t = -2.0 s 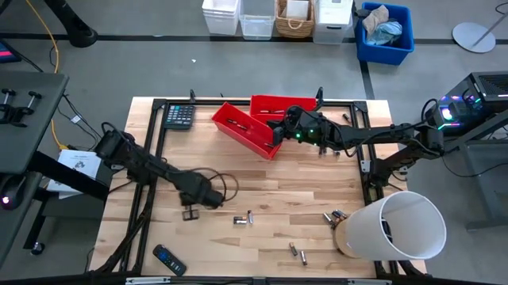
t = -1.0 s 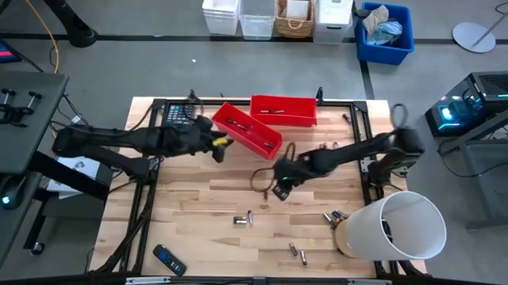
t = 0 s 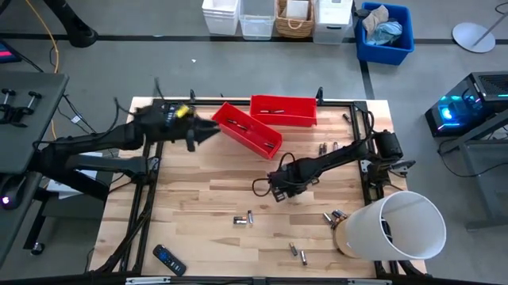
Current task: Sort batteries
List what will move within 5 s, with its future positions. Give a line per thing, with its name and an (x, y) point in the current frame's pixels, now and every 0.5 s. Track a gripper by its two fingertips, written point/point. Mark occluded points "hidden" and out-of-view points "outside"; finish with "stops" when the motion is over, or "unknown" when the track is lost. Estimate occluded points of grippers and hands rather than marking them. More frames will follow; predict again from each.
thin dark battery: (321, 150) (321, 150) (321, 150) (321, 150) (321, 150) (321, 150) (320, 150) hidden hidden (258, 140) (258, 139)
robot's left gripper: (219, 124)/(221, 130) (211, 105)/(210, 110) (216, 99)/(218, 98) (221, 94)/(224, 94) (210, 77)/(212, 80) (215, 79)/(215, 81) (214, 77)/(214, 80) stops
robot's right gripper: (290, 190)/(292, 189) (291, 139)/(292, 138) (277, 128)/(278, 127) (260, 133)/(263, 131) (277, 129)/(285, 126) (314, 149)/(323, 148) (314, 149)/(323, 149) (312, 153)/(319, 151) (280, 126)/(282, 126) (262, 131)/(267, 129) (302, 137)/(310, 134)

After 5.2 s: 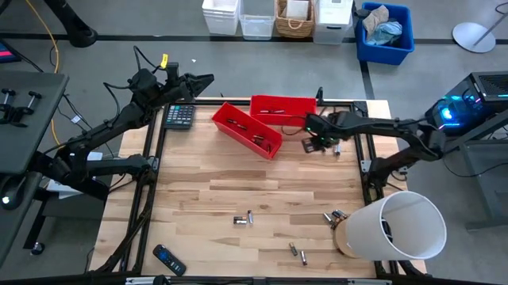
thin dark battery: (323, 147) (323, 147) hidden hidden hidden (260, 137) stops
robot's right gripper: (317, 146)/(324, 144) (317, 147)/(324, 145) (294, 150)/(296, 149) (262, 132)/(265, 131) (303, 113)/(311, 111) (337, 116)/(345, 118) (343, 115)/(348, 120) (349, 117)/(349, 125) (338, 113)/(340, 118) (349, 117)/(349, 117) (350, 116)/(350, 116)

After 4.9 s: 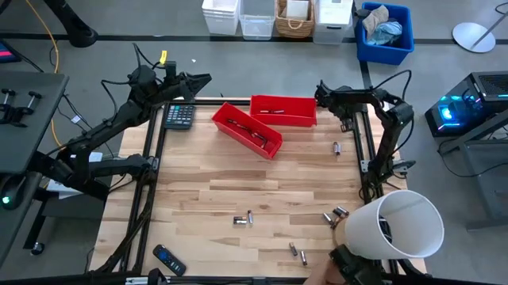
red plastic tray: (283, 110) (283, 110) (275, 113) (272, 115) (273, 115) (272, 116) stops
silver battery: (343, 211) (344, 207) (347, 203) (349, 198) (352, 193) (354, 188) (355, 187) stops
robot's left gripper: (210, 76)/(211, 78) (212, 81)/(213, 83) (213, 83)/(213, 85) (213, 83)/(213, 85) (213, 83)/(213, 85) (213, 86)/(214, 88) (213, 87)/(214, 88) (212, 79)/(211, 79) (210, 74)/(209, 73) (208, 70)/(207, 69) (208, 69)/(206, 68)
robot's right gripper: (350, 116)/(350, 116) (341, 120)/(341, 120) (339, 131)/(339, 131) (340, 123)/(342, 124) (340, 133)/(348, 136) (345, 129)/(353, 132) (343, 131)/(344, 131) (335, 130)/(337, 130) (286, 121)/(287, 121) (258, 134)/(260, 134) (284, 134)/(293, 129)

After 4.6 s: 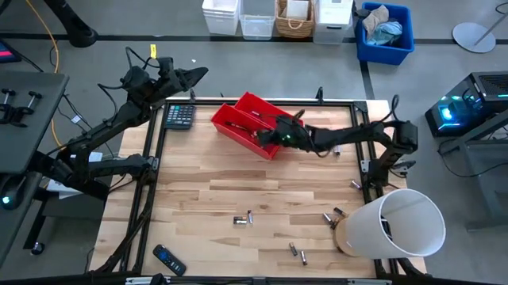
thin dark battery: (253, 134) (243, 131) (239, 130) stops
black and silver battery: (338, 149) (338, 149) hidden (338, 149) (338, 149) hidden hidden hidden hidden (278, 129) (277, 127)
robot's right gripper: (257, 132)/(261, 132) (302, 135)/(311, 131) (338, 147)/(348, 148) (335, 147)/(346, 148) (338, 149)/(348, 149) (337, 153)/(346, 153) (350, 147)/(351, 146) (294, 115)/(295, 115) (289, 119)/(297, 120) (329, 141)/(339, 144) (331, 143)/(339, 148)

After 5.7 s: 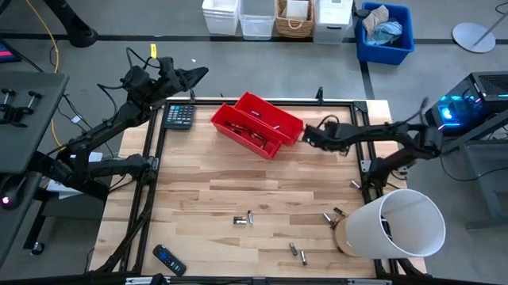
thin dark battery: (240, 218) (240, 218) (240, 218) hidden hidden hidden hidden hidden hidden hidden (242, 186)
robot's left gripper: (208, 69)/(206, 68) (208, 70)/(206, 68) (221, 86)/(220, 89) (240, 172)/(235, 183) (262, 201)/(253, 208) (256, 217)/(247, 222) (259, 214)/(250, 219) (260, 214)/(251, 220) (259, 215)/(250, 220) (254, 212)/(253, 213) (266, 118)/(266, 119)
robot's right gripper: (322, 141)/(324, 142) (287, 125)/(290, 125) (285, 114)/(294, 112) (298, 107)/(307, 104) (283, 117)/(290, 114) (280, 120)/(288, 117) (280, 121)/(288, 118) (282, 122)/(290, 119) (282, 122)/(290, 119) (282, 121)/(290, 119) (285, 118)/(293, 115)

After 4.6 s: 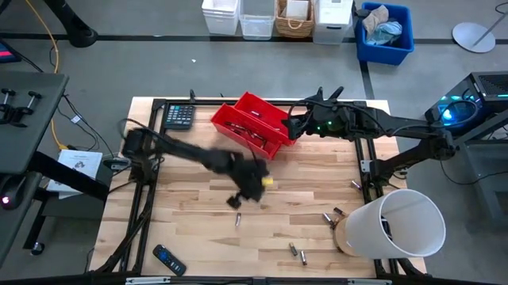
thin dark battery: hidden (242, 186) (243, 177) (245, 168) (246, 161) hidden hidden hidden (247, 151) stops
robot's left gripper: (258, 202)/(257, 203) (265, 110)/(265, 111) (258, 113)/(261, 124) (224, 196)/(216, 205) (243, 216)/(233, 221) (235, 220)/(228, 223) (239, 187)/(238, 189) (266, 115)/(267, 116) (265, 107)/(269, 115) (240, 105)/(243, 112) (229, 108)/(231, 115)
robot's right gripper: (282, 121)/(290, 119) (286, 117)/(293, 114) (286, 117)/(293, 114) (286, 118)/(294, 115) (286, 118)/(294, 115) (287, 118)/(294, 116) (288, 120)/(296, 116) (294, 111)/(302, 107) (294, 110)/(302, 105) (281, 129)/(288, 125) (321, 201)/(328, 194)

